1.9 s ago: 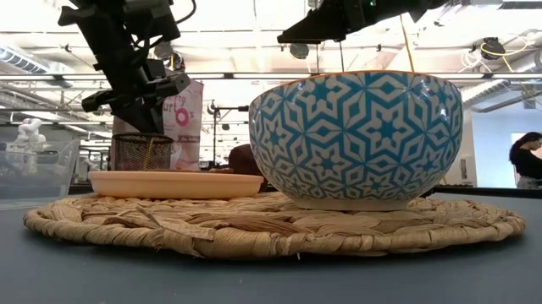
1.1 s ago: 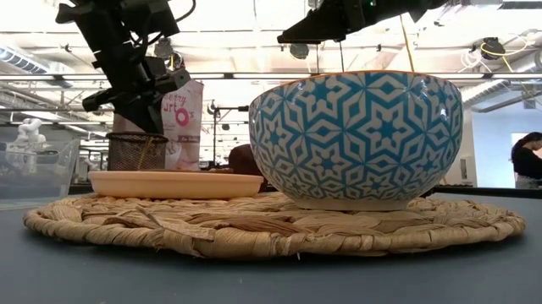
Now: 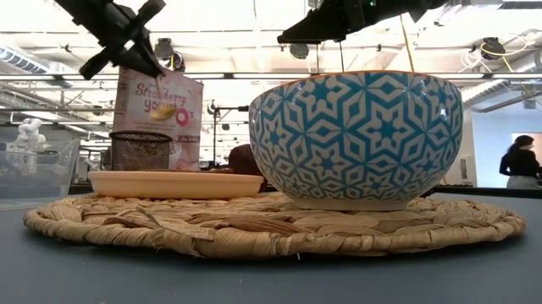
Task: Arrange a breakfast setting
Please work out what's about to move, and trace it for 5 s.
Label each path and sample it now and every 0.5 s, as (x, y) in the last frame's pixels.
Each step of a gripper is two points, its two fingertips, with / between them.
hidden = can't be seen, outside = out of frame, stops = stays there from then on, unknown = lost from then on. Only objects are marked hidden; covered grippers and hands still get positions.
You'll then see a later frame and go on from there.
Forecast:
gold spoon: (158, 88) (187, 60) (200, 36) (213, 28) (230, 32) (242, 33) (243, 30) (243, 28) (244, 29) (245, 28) (250, 30)
robot's left gripper: (163, 80)/(165, 77) (185, 50)/(187, 47) (193, 29)/(194, 26) (199, 19)/(201, 15) (220, 25)/(221, 21) (230, 26)/(232, 22) (230, 25)/(232, 21) stops
robot's right gripper: (283, 35)/(280, 40) (283, 34)/(280, 41) (287, 47)/(284, 57) (287, 31)/(288, 48) outside/(278, 10) outside/(276, 10) outside/(271, 9) (244, 22)/(258, 25) (247, 27)/(258, 29) (248, 28)/(257, 29) (249, 34)/(255, 35)

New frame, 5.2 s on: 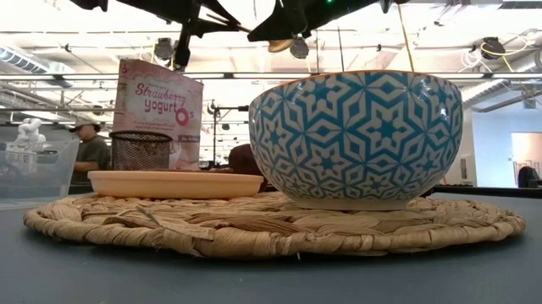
gold spoon: (252, 32) (255, 30) (258, 32) (259, 33) (260, 36) (278, 43) (315, 45) (347, 48) (355, 50) (362, 52) (367, 53)
robot's left gripper: (238, 28)/(239, 24) (241, 24)/(242, 20) (241, 25)/(242, 21) (241, 25)/(242, 21) (244, 27)/(248, 12) (216, 26)/(220, 11) (206, 21)/(209, 7) (241, 20)/(244, 2) (283, 38)/(286, 16) (333, 50)/(340, 26) (341, 61)/(350, 38)
robot's right gripper: (250, 38)/(256, 39) (252, 43)/(257, 43) (255, 44)/(255, 44) (255, 43)/(255, 43) (254, 43)/(255, 43) (264, 65)/(264, 65) (309, 89)/(309, 89) (363, 68)/(362, 69) (378, 70)/(377, 70) stops

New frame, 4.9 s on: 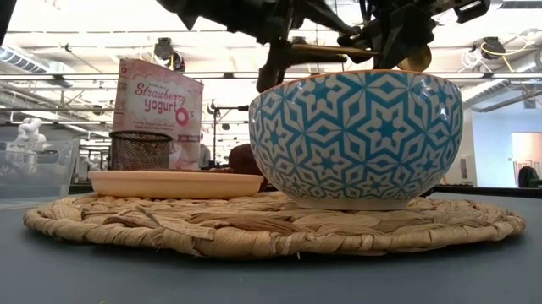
gold spoon: (368, 54) (364, 52) (361, 53) (360, 54) (360, 56) (360, 55) (361, 50) (368, 26) (373, 1) hidden hidden
robot's left gripper: (345, 54)/(354, 30) (338, 66)/(347, 45) (342, 58)/(343, 54) (342, 58)/(343, 54) (341, 58)/(343, 55) (342, 58)/(343, 54) (342, 57)/(344, 53) (354, 32)/(355, 27) outside outside outside
robot's right gripper: (381, 71)/(380, 71) (376, 69)/(376, 69) (376, 69)/(375, 70) (374, 68)/(373, 69) (371, 58)/(354, 64) (365, 47)/(341, 55) outside/(358, 4) outside outside outside/(408, 6) (399, 21)/(389, 37)

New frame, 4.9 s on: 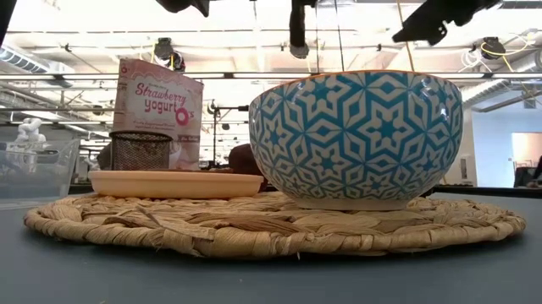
robot's left gripper: outside outside outside outside outside outside outside outside outside (347, 38)/(351, 10) (286, 37)/(291, 17)
robot's right gripper: (404, 26)/(396, 39) outside/(373, 12) outside outside outside outside outside outside outside outside outside

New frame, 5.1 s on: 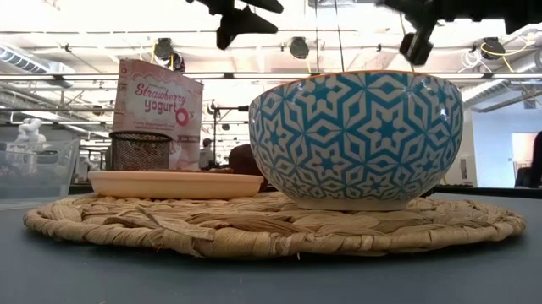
gold spoon: hidden (428, 9) (449, 57) (463, 93) (465, 109) (467, 125) (469, 133) (471, 135) (473, 137) (474, 158) (474, 175)
robot's left gripper: (277, 33)/(282, 14) (273, 32)/(278, 14) (274, 27)/(278, 7) (274, 26)/(278, 6) (276, 22)/(281, 2) stops
robot's right gripper: outside (378, 13)/(377, 17) (382, 42)/(382, 46) (387, 72)/(386, 75) (387, 83)/(386, 87) (389, 89)/(389, 93) (391, 127)/(392, 130) (392, 136)/(392, 139) (395, 129)/(396, 132) (396, 155)/(397, 158) (398, 163)/(400, 167)

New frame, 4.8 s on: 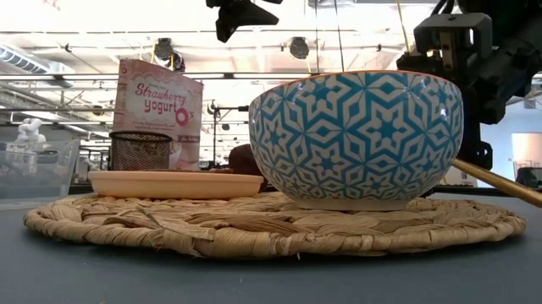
gold spoon: (474, 171) (474, 180) (474, 190) (474, 200) stops
robot's right gripper: (398, 162)/(400, 166) (401, 167)/(403, 172) (410, 176)/(414, 187) (414, 179)/(418, 192) (413, 167)/(415, 181) (382, 121)/(380, 136) (354, 85)/(348, 99) (349, 56)/(339, 69) (370, 117)/(355, 125) (391, 159)/(373, 163) (398, 170)/(380, 173)

